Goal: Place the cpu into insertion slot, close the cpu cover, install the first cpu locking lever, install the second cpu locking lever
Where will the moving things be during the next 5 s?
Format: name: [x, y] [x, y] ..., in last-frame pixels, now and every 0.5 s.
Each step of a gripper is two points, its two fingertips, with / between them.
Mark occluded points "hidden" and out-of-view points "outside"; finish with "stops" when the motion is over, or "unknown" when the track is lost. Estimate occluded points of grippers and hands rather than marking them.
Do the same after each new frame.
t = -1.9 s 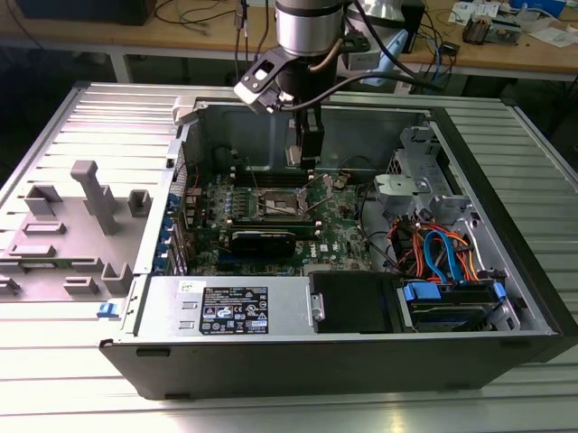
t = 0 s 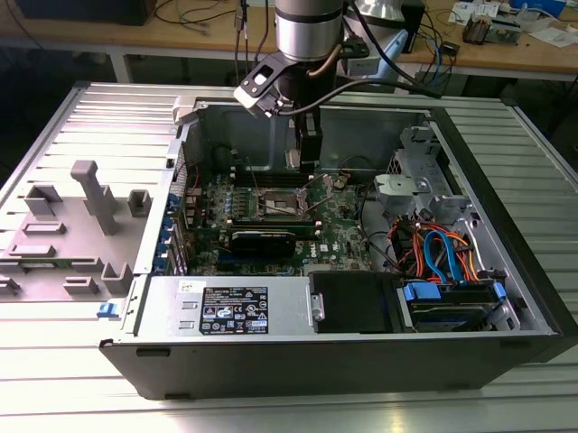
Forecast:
silver CPU chip: [302, 159] [302, 159] [302, 159] [302, 161] [301, 162] [301, 164] [301, 165] [298, 168] [294, 171] [290, 174] [286, 178]
gripper: [306, 171]/[303, 153] [306, 172]/[303, 153] [306, 172]/[303, 153] [306, 173]/[303, 155] [305, 175]/[302, 157] [305, 178]/[302, 159] [305, 178]/[302, 159] [305, 178]/[302, 159] [305, 179]/[302, 161] [298, 184]/[296, 165] [288, 189]/[286, 171]

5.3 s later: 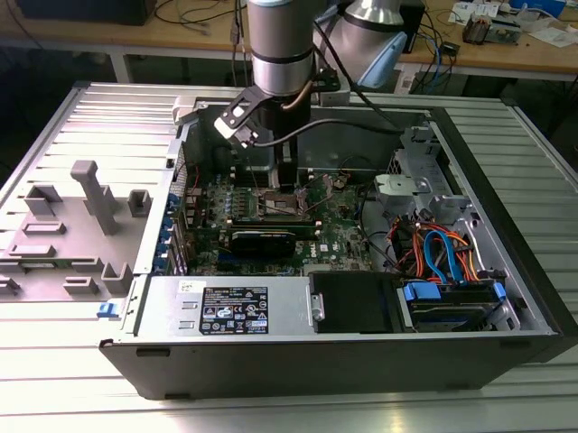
silver CPU chip: [284, 180] [283, 184] [282, 189] [282, 191] [281, 192] [281, 192] [281, 192] [280, 194] stops
gripper: [287, 192]/[285, 174] [286, 197]/[284, 178] [284, 202]/[283, 184] [284, 203]/[283, 185] [284, 203]/[283, 185] [284, 203]/[283, 185] [284, 203]/[283, 185] [284, 206]/[282, 188] [283, 209]/[282, 191] stops

